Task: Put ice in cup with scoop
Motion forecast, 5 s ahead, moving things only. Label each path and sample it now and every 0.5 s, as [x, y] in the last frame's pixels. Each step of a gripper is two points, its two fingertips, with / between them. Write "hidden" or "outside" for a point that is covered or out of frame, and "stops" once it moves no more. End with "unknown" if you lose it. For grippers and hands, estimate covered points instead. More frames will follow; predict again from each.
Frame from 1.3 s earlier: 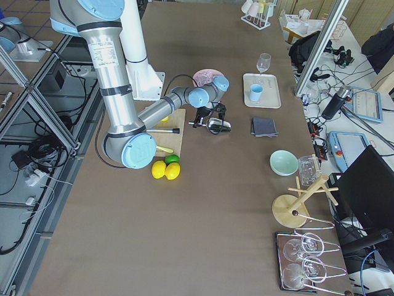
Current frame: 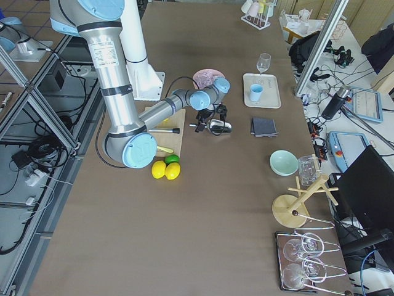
robot's right gripper: [197, 119]/[196, 131] [197, 116]/[197, 128] [206, 110]/[207, 122] [213, 124]/[217, 137] [211, 152]/[216, 166] [206, 184]/[211, 203] [202, 201]/[204, 223] [204, 197]/[204, 220] [205, 198]/[204, 221] [204, 200]/[202, 223] [204, 201]/[202, 224]

